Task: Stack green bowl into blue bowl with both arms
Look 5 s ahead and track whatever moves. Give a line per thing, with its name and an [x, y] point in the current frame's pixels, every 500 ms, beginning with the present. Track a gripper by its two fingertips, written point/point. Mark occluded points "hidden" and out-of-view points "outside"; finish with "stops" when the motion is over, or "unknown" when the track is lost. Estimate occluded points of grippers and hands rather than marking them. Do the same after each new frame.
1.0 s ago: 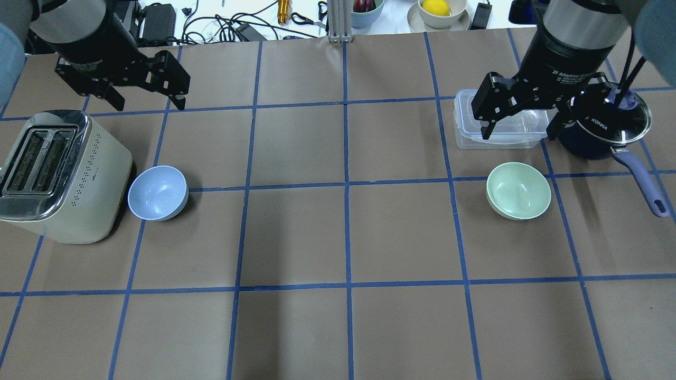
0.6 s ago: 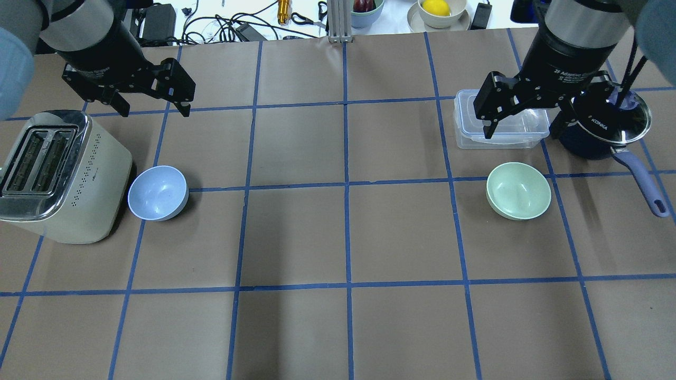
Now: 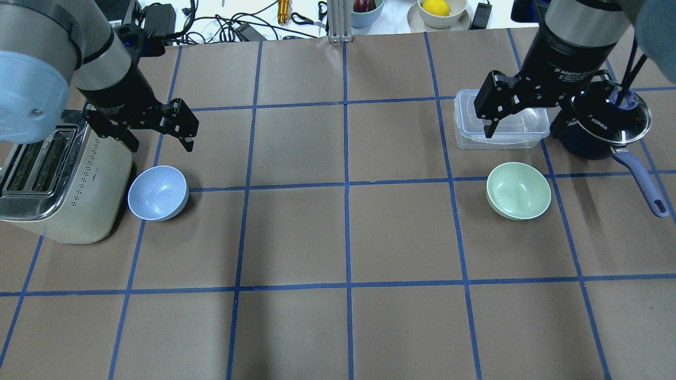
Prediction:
blue bowl: [158, 193] [158, 193] [158, 193] [158, 193] [189, 176] [280, 177] [331, 181] [346, 182] stops
green bowl: [519, 191] [519, 191] [519, 191] [519, 191] [519, 191] [519, 191] [517, 182] [521, 163] [491, 145] [414, 140] [348, 159]
robot's left gripper: [139, 149]/[189, 148] [146, 188]/[188, 187] [159, 202]/[196, 201] [180, 199]/[196, 200] [219, 180]/[221, 180] [308, 172]/[311, 172] [360, 176]/[363, 176] [359, 172]/[373, 169] [288, 129]/[328, 122] [190, 119]/[237, 117] [166, 124]/[218, 122]
robot's right gripper: [488, 134]/[549, 135] [518, 122]/[575, 127] [540, 142]/[587, 147] [527, 173]/[569, 177] [528, 185]/[568, 190] [532, 193]/[553, 197] [541, 190]/[543, 191] [545, 170]/[548, 170] [517, 151]/[519, 151] [429, 145]/[431, 145] [371, 164]/[373, 164]

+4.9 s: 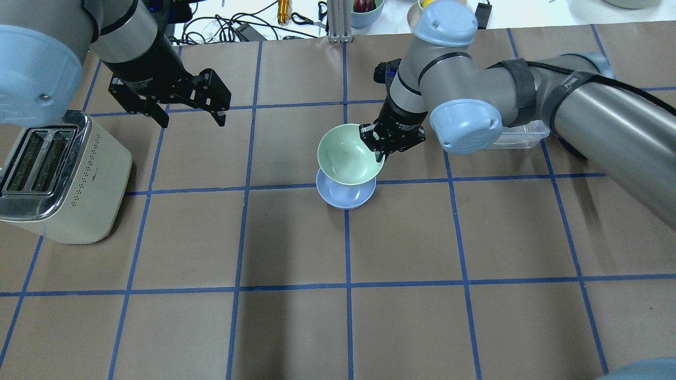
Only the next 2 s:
green bowl: [351, 154] [342, 173] [346, 178] stops
robot's right gripper: [379, 158]/[381, 158] [368, 177]/[370, 177] [364, 172]/[380, 173] [393, 131]/[435, 135] [470, 123]/[523, 127]

